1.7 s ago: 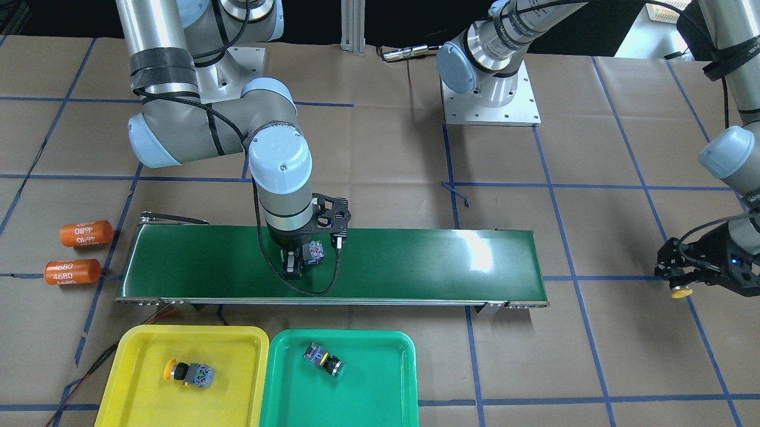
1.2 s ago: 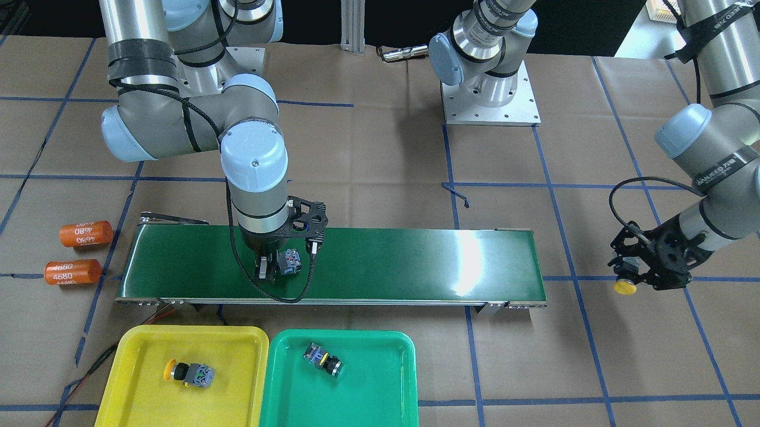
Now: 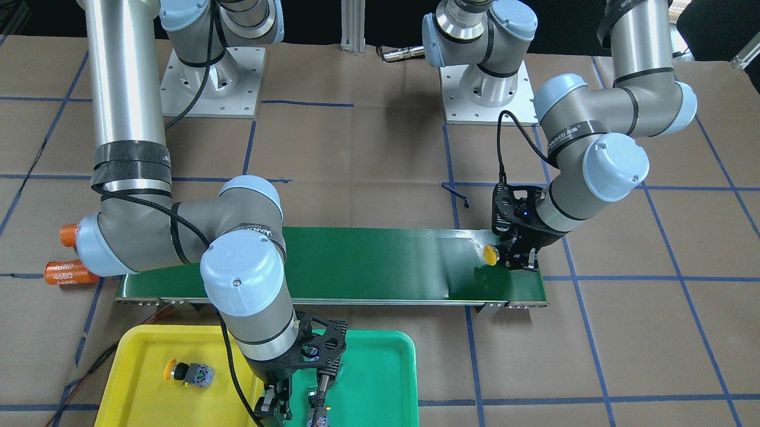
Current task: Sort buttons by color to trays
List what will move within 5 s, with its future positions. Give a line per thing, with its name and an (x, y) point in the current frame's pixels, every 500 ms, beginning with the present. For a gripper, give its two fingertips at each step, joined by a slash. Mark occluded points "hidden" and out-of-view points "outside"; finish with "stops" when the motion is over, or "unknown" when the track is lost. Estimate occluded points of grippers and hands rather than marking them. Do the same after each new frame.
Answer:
yellow-capped push button: (502, 254) (495, 255) (488, 256) (476, 256) (452, 256) (428, 256) (404, 255) (379, 254) (354, 253) (329, 253) (305, 254)
robot's left gripper: (503, 264)/(503, 243) (500, 263)/(500, 242) (498, 265)/(497, 241) (504, 268)/(502, 227) (518, 237)/(506, 193) (524, 193)/(502, 147) (528, 158)/(481, 124) (530, 153)/(472, 140) (535, 148)/(476, 139) (538, 153)/(479, 144) (541, 155)/(481, 147)
robot's right gripper: (296, 370)/(284, 411) (293, 335)/(277, 390) (282, 245)/(268, 295) (276, 201)/(269, 247) (277, 206)/(271, 253) (289, 211)/(284, 255) (319, 217)/(314, 259) (347, 219)/(342, 259) (350, 222)/(347, 261) (330, 233)/(331, 273) (305, 247)/(303, 281)

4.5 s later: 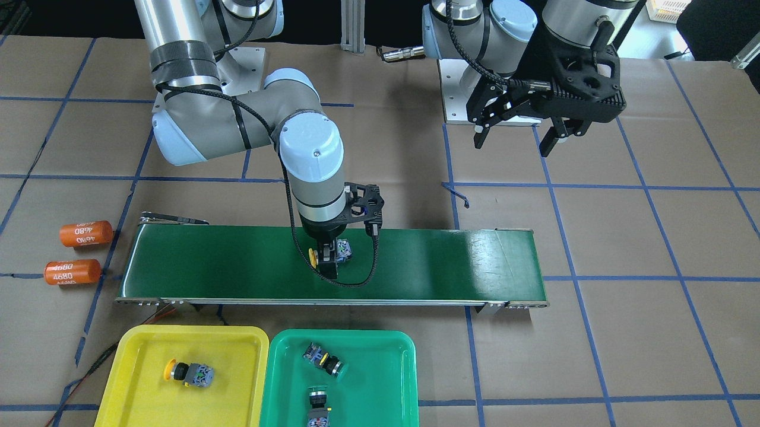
yellow-capped push button: (330, 253) (306, 254) (273, 269) (248, 281) hidden hidden hidden (192, 420) stops
robot's left gripper: (538, 152)/(479, 144) (541, 155)/(481, 147) (541, 155)/(480, 147) (542, 156)/(481, 147) (542, 157)/(482, 148) (542, 157)/(482, 149) (544, 158)/(484, 149) (551, 159)/(491, 152) (550, 162)/(491, 155) (550, 164)/(491, 157) (549, 173)/(490, 166)
robot's right gripper: (331, 232)/(331, 272) (306, 246)/(304, 281) (277, 263)/(275, 283) (236, 286)/(232, 307) (176, 361)/(168, 386) (177, 405)/outside (164, 356)/(140, 417) (176, 247)/(136, 297) (200, 186)/(141, 200) (213, 141)/(156, 138) (201, 164)/(142, 159)

